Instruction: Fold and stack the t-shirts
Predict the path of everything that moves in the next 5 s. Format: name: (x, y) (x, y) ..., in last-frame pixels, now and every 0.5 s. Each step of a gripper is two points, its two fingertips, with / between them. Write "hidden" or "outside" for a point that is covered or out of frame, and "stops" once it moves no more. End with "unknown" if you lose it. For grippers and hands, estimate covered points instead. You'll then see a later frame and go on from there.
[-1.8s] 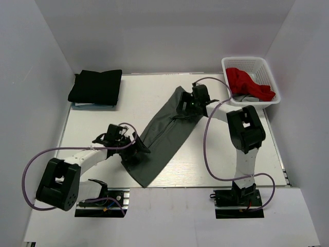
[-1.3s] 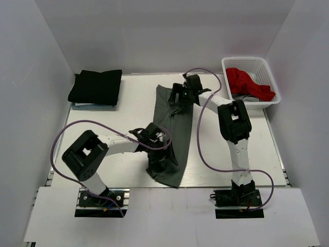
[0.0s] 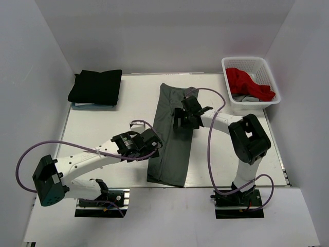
dark grey t-shirt: (173, 135) (174, 132) (175, 129) (176, 127) (176, 127) (176, 127) (176, 127) (177, 127) (178, 128) stops
robot's left gripper: (137, 157)/(155, 153) (129, 154)/(146, 148) (121, 152)/(136, 145) (117, 161)/(132, 154) (117, 161)/(132, 154) (117, 161)/(133, 154) (118, 159)/(134, 152) (119, 158)/(135, 152) (123, 156)/(138, 150) (125, 154)/(141, 148) (132, 150)/(147, 145)
robot's right gripper: (174, 127)/(188, 128) (176, 114)/(190, 114) (156, 152)/(168, 141) (156, 171)/(166, 160) (158, 167)/(164, 162) (156, 169)/(163, 162) (160, 163)/(160, 163) (170, 163)/(170, 163) (176, 163)/(176, 163) (185, 164)/(185, 164) (185, 168)/(195, 169)

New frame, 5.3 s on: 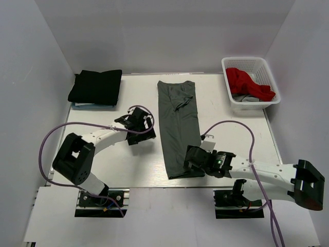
dark grey t-shirt: (180, 130) (180, 129) (179, 127) (179, 121) (173, 118) (173, 118) (173, 118) (173, 118) (174, 119) (172, 126) (172, 117)
robot's left gripper: (138, 142)/(153, 137) (162, 113)/(176, 110) (170, 104)/(184, 102) (166, 96)/(179, 93) (162, 95)/(175, 93) (147, 110)/(162, 109) (149, 162)/(163, 163) (156, 159)/(163, 160) (160, 163)/(160, 163) (158, 167)/(158, 167) (159, 142)/(159, 142)
robot's right gripper: (185, 162)/(201, 165) (170, 160)/(184, 156) (164, 169)/(177, 163) (164, 171)/(175, 163) (164, 162)/(176, 154) (183, 150)/(199, 150) (186, 155)/(201, 156) (184, 159)/(196, 159) (188, 162)/(188, 162) (190, 166)/(190, 166) (189, 142)/(189, 142)

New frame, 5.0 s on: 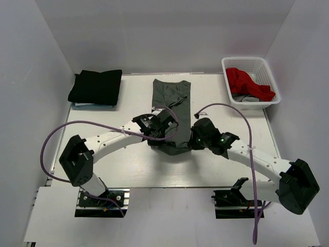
dark grey t-shirt: (172, 117) (171, 112) (171, 110) stops
robot's left gripper: (159, 144)/(159, 144) (156, 118)/(156, 118) (157, 114)/(157, 114) (150, 108)/(164, 107) (132, 115)/(148, 110) (126, 137)/(141, 131) (122, 138)/(138, 132) (124, 137)/(140, 131) (124, 139)/(140, 133) (124, 140)/(140, 135) (136, 136)/(151, 132)
robot's right gripper: (189, 144)/(189, 144) (187, 117)/(187, 117) (186, 112)/(186, 112) (183, 108)/(190, 109) (174, 114)/(187, 114) (166, 120)/(178, 119) (165, 105)/(178, 105) (166, 119)/(179, 116) (164, 118)/(176, 116) (164, 108)/(176, 107) (174, 113)/(187, 114)

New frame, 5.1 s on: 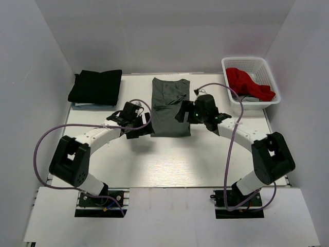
dark grey t-shirt: (171, 109) (171, 109) (170, 112) (169, 123) (172, 136) (172, 133) (172, 130) (174, 123) (175, 121) (173, 127) (169, 141)
robot's left gripper: (139, 136)/(154, 133) (152, 136)/(158, 136) (157, 136)/(157, 136) (155, 153)/(155, 153) (158, 146)/(158, 146) (156, 127)/(156, 127) (156, 116)/(156, 116) (157, 103)/(169, 101) (160, 101)/(174, 99) (157, 131)/(170, 128) (145, 142)/(160, 140)
robot's right gripper: (176, 117)/(189, 118) (180, 134)/(191, 136) (186, 136)/(186, 136) (189, 148)/(189, 148) (193, 143)/(193, 143) (191, 130)/(191, 130) (191, 122)/(191, 122) (191, 109)/(201, 113) (188, 104)/(200, 106) (176, 133)/(187, 134) (181, 147)/(193, 145)

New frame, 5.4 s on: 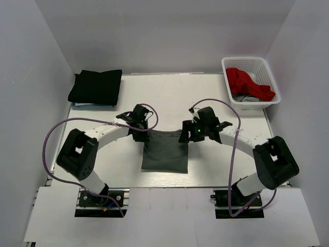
dark grey t-shirt: (166, 151) (166, 151) (166, 151) (166, 151) (166, 143) (166, 134) (164, 130) (164, 130) (164, 129) (157, 122) (132, 98)
robot's left gripper: (144, 141)/(148, 140) (147, 141)/(147, 141) (145, 141)/(149, 141) (147, 139)/(147, 139) (151, 127)/(151, 127) (149, 116)/(149, 116) (140, 107)/(155, 104) (140, 126)/(155, 125) (152, 128)/(152, 128) (144, 115)/(144, 115) (127, 90)/(127, 90)
robot's right gripper: (179, 141)/(189, 139) (182, 139)/(184, 139) (182, 136)/(182, 136) (182, 136)/(182, 136) (186, 132)/(186, 132) (189, 122)/(190, 122) (182, 112)/(195, 113) (184, 117)/(196, 117) (187, 120)/(200, 120) (194, 119)/(208, 121) (199, 119)/(214, 121)

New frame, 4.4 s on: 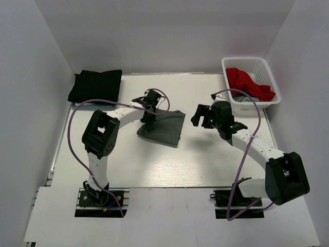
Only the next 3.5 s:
dark grey t-shirt: (162, 128) (138, 104) (119, 85) (111, 80) (105, 82) (100, 81) (98, 81) (97, 81)
robot's left gripper: (148, 122)/(148, 122) (132, 98)/(132, 98) (114, 73)/(114, 73) (102, 64)/(102, 64) (91, 76)/(91, 76) (81, 76)/(81, 76) (69, 78)/(85, 77) (82, 87)/(98, 79)
robot's right gripper: (192, 119)/(206, 120) (198, 119)/(213, 121) (199, 123)/(214, 125) (196, 120)/(211, 121) (195, 116)/(209, 117) (192, 115)/(207, 117) (191, 115)/(206, 117) (199, 121)/(214, 123)

